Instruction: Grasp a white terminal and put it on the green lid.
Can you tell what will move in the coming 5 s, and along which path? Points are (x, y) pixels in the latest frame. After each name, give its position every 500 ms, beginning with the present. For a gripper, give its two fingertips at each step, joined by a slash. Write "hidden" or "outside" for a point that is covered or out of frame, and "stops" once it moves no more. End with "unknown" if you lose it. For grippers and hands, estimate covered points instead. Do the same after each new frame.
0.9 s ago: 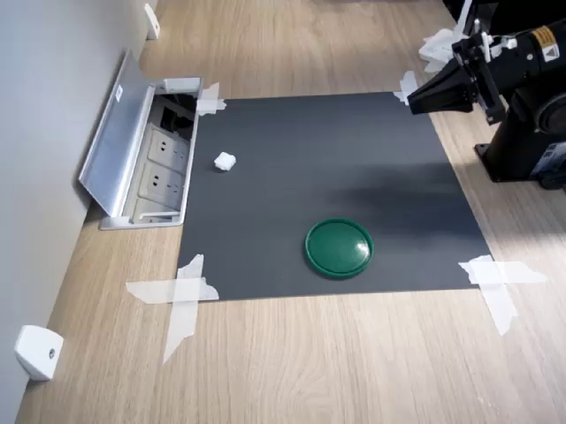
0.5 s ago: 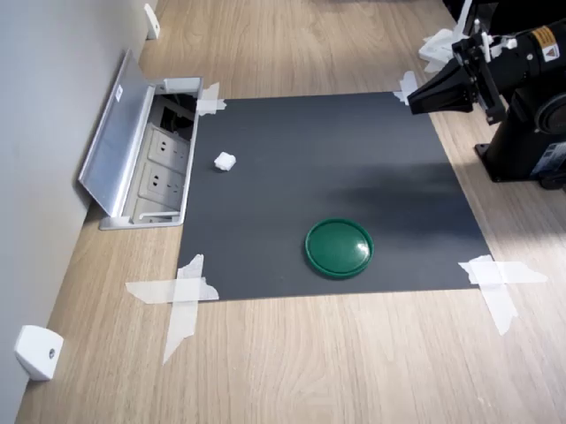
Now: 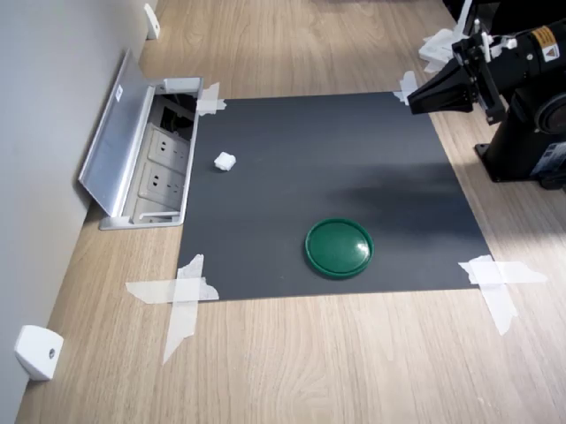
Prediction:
gripper: (412, 107)/(412, 107) (411, 101)/(411, 101) (387, 35)/(387, 35) (340, 44)/(340, 44) (291, 58)/(279, 50) (231, 51)/(197, 26) (239, 105)/(197, 86) (250, 142)/(211, 129) (245, 161)/(210, 146) (243, 170)/(210, 155) (243, 172)/(212, 158)

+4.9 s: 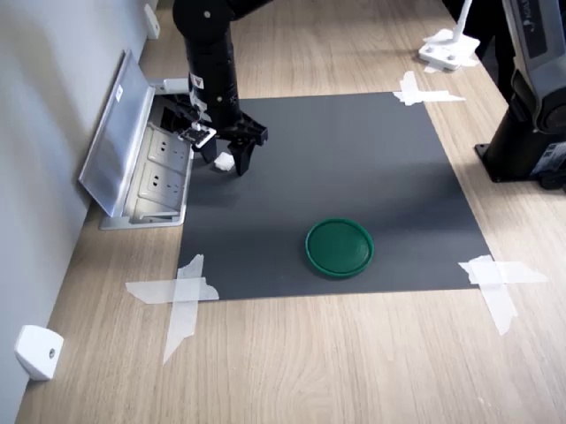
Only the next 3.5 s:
small white terminal block: (225, 161) (221, 153) (282, 178) (330, 206) (334, 225) (341, 237) stops
gripper: (243, 173)/(211, 158) (230, 157)/(215, 150) (255, 149)/(233, 142) (346, 209)/(322, 204) (346, 227)/(324, 221) (358, 240)/(325, 233) (341, 207)/(305, 186) outside

